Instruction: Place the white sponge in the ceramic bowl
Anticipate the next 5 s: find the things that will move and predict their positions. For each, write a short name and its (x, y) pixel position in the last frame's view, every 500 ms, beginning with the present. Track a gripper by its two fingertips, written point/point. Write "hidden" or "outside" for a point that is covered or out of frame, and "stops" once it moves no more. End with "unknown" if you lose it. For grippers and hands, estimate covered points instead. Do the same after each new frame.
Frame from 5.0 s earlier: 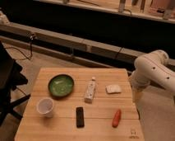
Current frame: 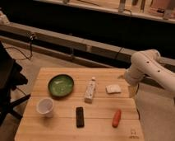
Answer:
robot's right gripper: (130, 97)/(119, 81) (128, 97)/(117, 81) (126, 96)/(115, 81) (125, 96)/(114, 81) (124, 96)/(113, 81) (124, 95)/(112, 81) (123, 95)/(111, 81) (122, 95)/(111, 81) (122, 95)/(110, 82) (121, 95)/(109, 82) (121, 95)/(109, 82)

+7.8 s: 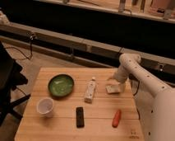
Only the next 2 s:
robot's right gripper: (120, 94)/(108, 83) (120, 95)/(108, 83) (120, 96)/(108, 84) (120, 97)/(109, 86) (116, 95)/(112, 90)

